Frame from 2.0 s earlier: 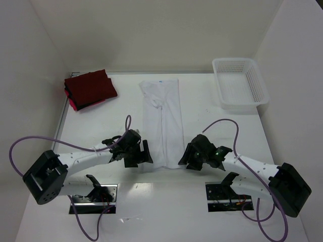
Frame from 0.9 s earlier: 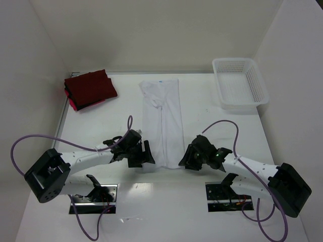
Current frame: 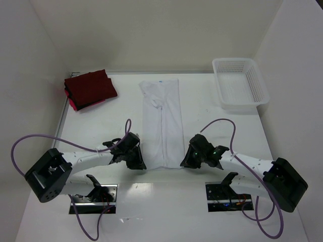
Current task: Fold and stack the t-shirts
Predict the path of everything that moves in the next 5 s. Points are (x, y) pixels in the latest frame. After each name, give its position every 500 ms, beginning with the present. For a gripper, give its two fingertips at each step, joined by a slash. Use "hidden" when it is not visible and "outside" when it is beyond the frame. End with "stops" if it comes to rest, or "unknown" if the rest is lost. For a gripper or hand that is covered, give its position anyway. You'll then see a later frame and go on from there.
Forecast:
white t-shirt: (162, 124) (161, 124) (161, 117) (161, 110) (161, 107) (161, 107) (161, 107) (161, 107) (161, 107) (160, 105) (160, 105)
robot's left gripper: (144, 168)/(145, 168) (142, 166)/(142, 166) (140, 133)/(140, 133) (145, 117)/(145, 117) (147, 108)/(147, 108) (137, 104)/(148, 102) (148, 110)/(154, 110) (152, 125)/(155, 125) (153, 110)/(158, 110) (145, 103)/(157, 101) (135, 114)/(148, 112)
robot's right gripper: (181, 165)/(182, 165) (179, 158)/(179, 158) (181, 129)/(181, 129) (176, 112)/(176, 112) (177, 105)/(177, 106) (171, 92)/(179, 95) (180, 91)/(183, 92) (178, 108)/(181, 109) (177, 111)/(180, 112) (175, 108)/(180, 109) (174, 123)/(183, 126)

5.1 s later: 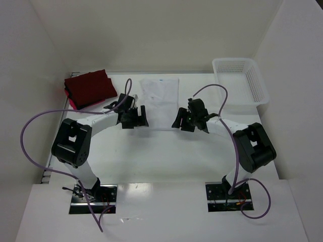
white t-shirt: (159, 105) (159, 105) (159, 105) (159, 107) (156, 121) (154, 138) (153, 137) (152, 128) (153, 120) (155, 115) (155, 115)
robot's left gripper: (134, 127)/(148, 124) (134, 130)/(148, 128) (139, 127)/(148, 125) (143, 127)/(143, 127) (141, 147)/(141, 147) (139, 160)/(139, 160) (136, 146)/(136, 146) (133, 125)/(133, 125) (135, 114)/(135, 114) (130, 103)/(141, 99) (131, 107)/(140, 104)
robot's right gripper: (173, 126)/(181, 128) (173, 127)/(180, 129) (174, 130)/(179, 131) (175, 129)/(175, 129) (175, 143)/(175, 143) (178, 153)/(178, 153) (174, 135)/(174, 135) (170, 118)/(170, 118) (171, 107)/(171, 107) (171, 102)/(175, 104) (170, 100)/(180, 103)

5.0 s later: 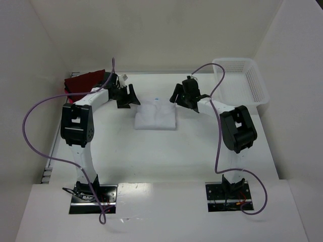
white t-shirt: (155, 115) (155, 115) (155, 115) (155, 114) (155, 103) (155, 94) stops
robot's left gripper: (131, 107)/(140, 104) (134, 106)/(142, 104) (139, 105)/(141, 105) (140, 104)/(140, 104) (138, 91)/(138, 91) (138, 79)/(138, 79) (138, 75)/(141, 74) (129, 81)/(140, 78) (130, 94)/(142, 92) (130, 94)/(142, 92) (118, 94)/(132, 94)
robot's right gripper: (170, 100)/(180, 103) (171, 105)/(178, 107) (173, 106)/(173, 106) (172, 104)/(172, 104) (172, 87)/(172, 87) (172, 78)/(172, 78) (174, 74)/(175, 75) (172, 84)/(181, 87) (172, 96)/(180, 99) (170, 95)/(178, 98) (173, 92)/(184, 96)

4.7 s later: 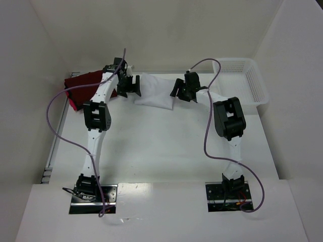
white t-shirt: (155, 92) (155, 92) (155, 92) (155, 92) (155, 92) (155, 92) (155, 95) (155, 105) (158, 119) (160, 128) (160, 128)
robot's left gripper: (128, 97)/(140, 95) (113, 88)/(128, 88) (130, 96)/(141, 96) (129, 86)/(140, 87) (133, 93)/(143, 93) (138, 96)/(148, 95) (140, 104)/(143, 104) (142, 116)/(144, 116) (145, 135)/(148, 135) (134, 140)/(148, 141) (131, 136)/(146, 133)
robot's right gripper: (171, 95)/(180, 98) (174, 90)/(187, 94) (177, 97)/(191, 101) (178, 95)/(192, 98) (180, 94)/(194, 98) (179, 95)/(194, 99) (179, 95)/(193, 98) (182, 97)/(196, 100) (182, 97)/(197, 100) (182, 102)/(197, 105) (180, 106)/(194, 108)

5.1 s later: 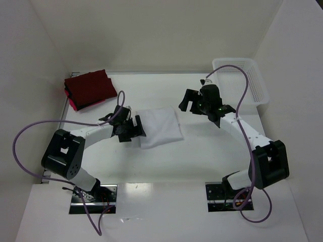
white t-shirt: (160, 128) (160, 128) (160, 128) (162, 126) (164, 126) (161, 123) (146, 110) (131, 88) (115, 84) (102, 81) (90, 80)
robot's left gripper: (131, 139)/(145, 135) (137, 134)/(149, 127) (139, 132)/(149, 124) (142, 130)/(152, 123) (147, 129)/(151, 126) (149, 127)/(149, 127) (133, 103)/(133, 103) (124, 82)/(124, 82) (109, 77)/(109, 77) (93, 73)/(93, 73) (76, 74)/(76, 74)
robot's right gripper: (180, 106)/(194, 109) (177, 113)/(191, 115) (174, 114)/(187, 116) (173, 118)/(186, 119) (173, 120)/(185, 121) (174, 119)/(187, 120) (178, 101)/(192, 103) (182, 98)/(198, 100) (184, 100)/(200, 102) stops

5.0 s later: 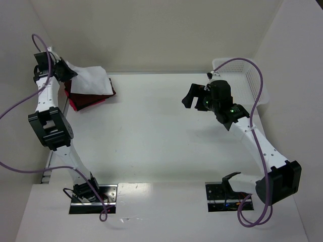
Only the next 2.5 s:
robot's left gripper: (76, 74)/(76, 74) (68, 83)/(80, 74) (64, 70)/(77, 62) (82, 89)/(91, 81) (76, 88)/(87, 79) (63, 66)/(82, 63)
robot's right gripper: (183, 101)/(198, 102) (183, 101)/(198, 103) (185, 102)/(201, 104) (187, 102)/(202, 105) (194, 93)/(210, 99) (208, 83)/(224, 90)

